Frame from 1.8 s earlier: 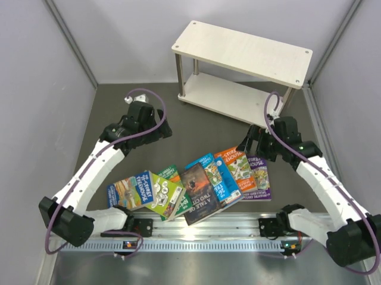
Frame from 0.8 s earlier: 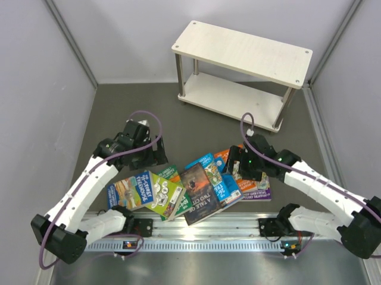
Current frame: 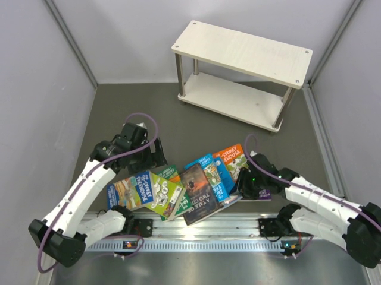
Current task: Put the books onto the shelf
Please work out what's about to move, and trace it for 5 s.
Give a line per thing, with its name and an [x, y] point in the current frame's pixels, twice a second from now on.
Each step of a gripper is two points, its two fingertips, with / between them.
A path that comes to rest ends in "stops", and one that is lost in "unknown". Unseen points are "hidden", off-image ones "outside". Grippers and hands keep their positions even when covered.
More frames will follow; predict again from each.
bright blue book with round logo: [220, 184] [217, 181] [220, 129] [244, 86] [271, 51] [281, 53] stops
orange book: [235, 170] [235, 170] [236, 170] [236, 170] [236, 170] [236, 170] [236, 170] [236, 170] [235, 170] [228, 169] [215, 169]
robot's left gripper: [146, 170]/[166, 164] [143, 173]/[164, 167] [142, 167]/[163, 162] [138, 164]/[160, 159] [138, 164]/[160, 159] [134, 167]/[156, 160] [134, 169]/[155, 161] [138, 173]/[159, 166] stops
robot's right gripper: [231, 194]/[237, 196] [232, 189]/[234, 190] [229, 141]/[232, 142] [222, 92]/[224, 93] [272, 68]/[274, 70] [282, 68]/[285, 75] [290, 67]/[300, 81] [254, 149]/[266, 158] [244, 165]/[257, 174] [235, 174]/[248, 181] [226, 179]/[226, 179]

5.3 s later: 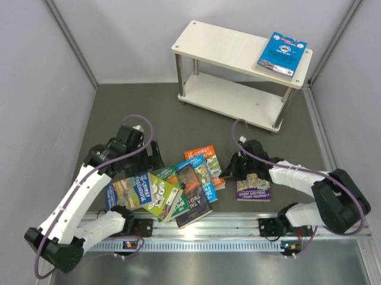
orange book: [205, 170] [219, 148] [229, 162] [229, 164] [228, 161] [226, 155] [224, 148] [222, 144] [217, 145] [211, 142] [204, 126]
robot's left gripper: [143, 173]/[164, 167] [147, 169]/[168, 162] [147, 168]/[167, 162] [156, 171]/[175, 164] [156, 171]/[175, 165] [154, 173]/[173, 165] [178, 156]/[195, 149] [198, 147]/[211, 142] [200, 152]/[209, 147] [205, 148]/[207, 146] [195, 128]/[198, 125]
robot's right gripper: [221, 177]/[221, 177] [230, 137]/[230, 137] [246, 101]/[247, 101] [234, 147]/[251, 153] [227, 145]/[241, 151] [229, 154]/[231, 154] [230, 136]/[232, 137] [230, 133]/[232, 135] [224, 133]/[224, 136] [218, 133]/[219, 145] [212, 146]/[212, 152]

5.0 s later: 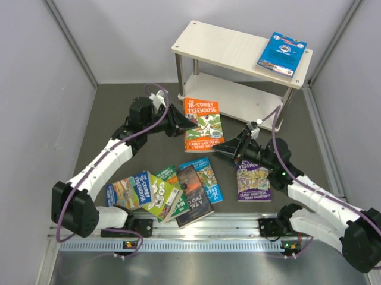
bright blue book with round logo: [282, 55] [282, 55] [282, 55] [282, 55] [283, 52] [283, 48] [282, 45] stops
orange book: [203, 125] [203, 129] [211, 134] [231, 127] [248, 114] [256, 104] [253, 104] [251, 105] [251, 105] [251, 104] [253, 98]
robot's left gripper: [195, 128]/[197, 125] [196, 134]/[198, 132] [190, 140]/[201, 131] [170, 150]/[184, 143] [166, 156]/[181, 151] [165, 159]/[180, 153] [166, 160]/[181, 154] [166, 160]/[180, 152] [166, 162]/[180, 155] [164, 162]/[177, 155] [160, 159]/[175, 153]
robot's right gripper: [212, 147]/[213, 152] [213, 146]/[214, 152] [215, 148]/[216, 150] [243, 140]/[245, 142] [243, 120]/[245, 122] [261, 112]/[262, 114] [256, 110]/[260, 118] [263, 109]/[271, 124] [246, 138]/[246, 138] [237, 124]/[237, 124] [239, 112]/[239, 112]

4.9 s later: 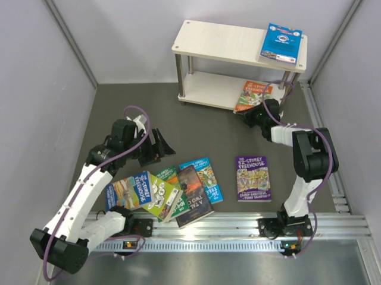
orange book: [253, 99] [256, 95] [257, 94] [258, 93] [258, 92] stops
purple book: [253, 178] [253, 178] [253, 178] [253, 178] [253, 178] [253, 178] [250, 177] [248, 170] [245, 163] [240, 157] [234, 140]
robot's left gripper: [160, 159]/[175, 153] [163, 159]/[177, 151] [166, 156]/[179, 148] [166, 157]/[179, 149] [166, 157]/[180, 149] [211, 157]/[228, 154] [229, 186]/[246, 183] [236, 190]/[249, 183] [225, 180]/[236, 169] [231, 165]/[233, 163] [223, 142]/[225, 140]
robot's right gripper: [238, 112]/[238, 112] [248, 111]/[248, 111] [255, 116]/[255, 116] [263, 109]/[263, 109] [256, 107]/[265, 121] [257, 163]/[273, 175] [249, 182]/[266, 194] [253, 179]/[255, 181] [248, 162]/[250, 164] [242, 164]/[246, 171] [240, 151]/[246, 166]

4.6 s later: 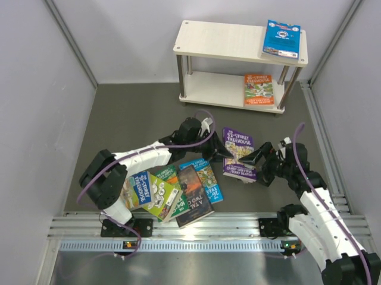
purple book: [239, 155] [232, 134] [232, 123] [233, 120] [231, 125] [229, 132] [227, 131] [228, 133] [233, 135] [241, 120] [254, 97]
robot's left gripper: [231, 159]/[233, 157] [223, 137]/[225, 134] [226, 127]/[227, 124] [227, 125]/[227, 121] [225, 129]/[226, 125] [220, 139]/[222, 136] [216, 144]/[219, 141] [219, 143]/[222, 141] [221, 144]/[225, 142] [202, 143]/[212, 137] [194, 151]/[203, 146]
robot's right gripper: [240, 160]/[248, 175] [242, 146]/[244, 161] [241, 133]/[237, 148] [241, 128]/[236, 143] [245, 131]/[240, 142] [243, 134]/[240, 143] [237, 142]/[236, 146] [236, 145]/[237, 147] [236, 148]/[238, 150] [254, 121]/[256, 123] [260, 104]/[261, 106]

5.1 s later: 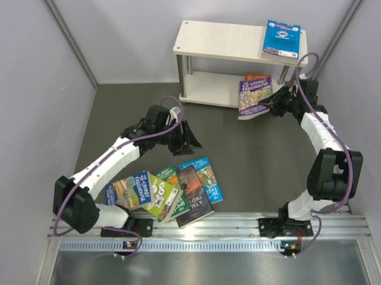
purple book: [255, 98] [256, 93] [255, 91] [255, 91] [255, 91] [257, 91] [260, 89] stops
dark Tale of Two Cities book: [190, 196] [190, 196] [190, 196] [190, 196] [190, 196] [190, 196] [190, 196] [190, 196] [190, 196] [189, 197] [176, 204]
lime green book: [156, 195] [156, 195] [156, 195] [156, 195] [156, 195] [156, 195] [156, 195] [156, 195] [156, 195] [155, 195] [146, 195]
navy blue Treehouse book: [129, 192] [129, 192] [129, 192] [129, 192] [129, 192] [129, 192] [129, 192] [129, 192] [129, 192] [128, 192] [121, 193]
robot's left gripper: [193, 152]/[202, 147] [189, 158]/[197, 153] [187, 159]/[195, 154] [186, 161]/[194, 156] [183, 163]/[190, 158] [172, 170]/[179, 165] [166, 179]/[172, 173] [166, 178]/[172, 172] [165, 182]/[172, 177] stops
robot's right gripper: [260, 103]/[262, 106] [261, 100]/[263, 102] [261, 95]/[266, 106] [279, 102]/[282, 108] [229, 107]/[229, 107] [230, 103]/[230, 103] [246, 99]/[246, 99] [230, 104]/[234, 105] [203, 147]/[213, 149] [193, 191]/[201, 192] [185, 204]/[194, 204]

